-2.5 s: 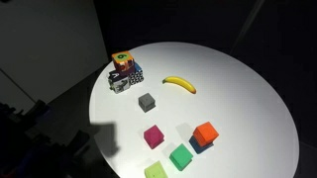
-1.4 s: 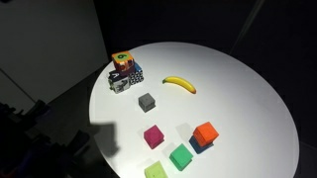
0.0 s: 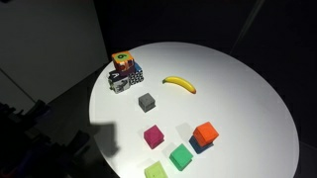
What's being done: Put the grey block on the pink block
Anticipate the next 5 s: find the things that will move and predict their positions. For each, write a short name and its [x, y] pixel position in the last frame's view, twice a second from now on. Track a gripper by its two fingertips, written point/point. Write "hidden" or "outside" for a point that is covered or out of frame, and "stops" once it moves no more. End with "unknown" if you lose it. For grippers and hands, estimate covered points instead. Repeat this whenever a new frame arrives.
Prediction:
gripper: [15, 5]/outside [15, 5]/outside [15, 5]/outside [15, 5]/outside [15, 5]/outside [15, 5]/outside [15, 5]/outside [15, 4]/outside [9, 6]/outside outside outside

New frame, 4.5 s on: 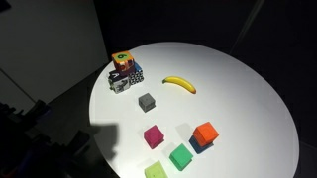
gripper: outside outside outside outside outside [61, 41]/[24, 23] [115, 56]/[78, 40] [136, 73]/[103, 58] [152, 87]/[121, 73] [160, 94]/[131, 79] [160, 95]/[132, 80]

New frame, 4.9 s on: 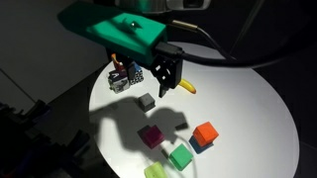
gripper: [160, 95]/[132, 80] [161, 96]/[132, 80] [151, 97]/[124, 82] [145, 91]/[120, 79] [144, 87]/[122, 76] [147, 88]/[127, 78] [150, 91]/[133, 80] [154, 94]/[139, 83] [155, 99]/[142, 88] [156, 104]/[143, 93] [154, 105]/[146, 98]

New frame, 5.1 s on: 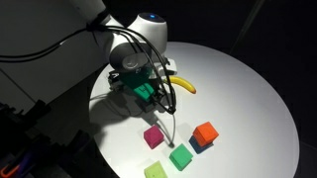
grey block: [147, 102] [148, 103] [149, 104] [149, 106] [150, 113] [152, 121] [154, 125] [154, 128] stops
gripper: [154, 105]/[146, 98] [157, 105]/[149, 99] [159, 102]/[149, 96] [157, 105]/[147, 97] [160, 113]/[149, 104] [163, 120]/[151, 111] [165, 125]/[153, 116] [165, 127]/[154, 119] [165, 129]/[153, 121] [169, 131]/[149, 117] [170, 128]/[150, 115]

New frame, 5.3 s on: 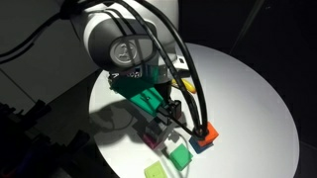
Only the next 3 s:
gripper: [169, 123]/[150, 110] [158, 109]/[141, 98] [143, 98]/[127, 89] [136, 87]/[119, 78] [122, 83]/[105, 73] [102, 77]/[84, 66] [85, 56]/[64, 46]

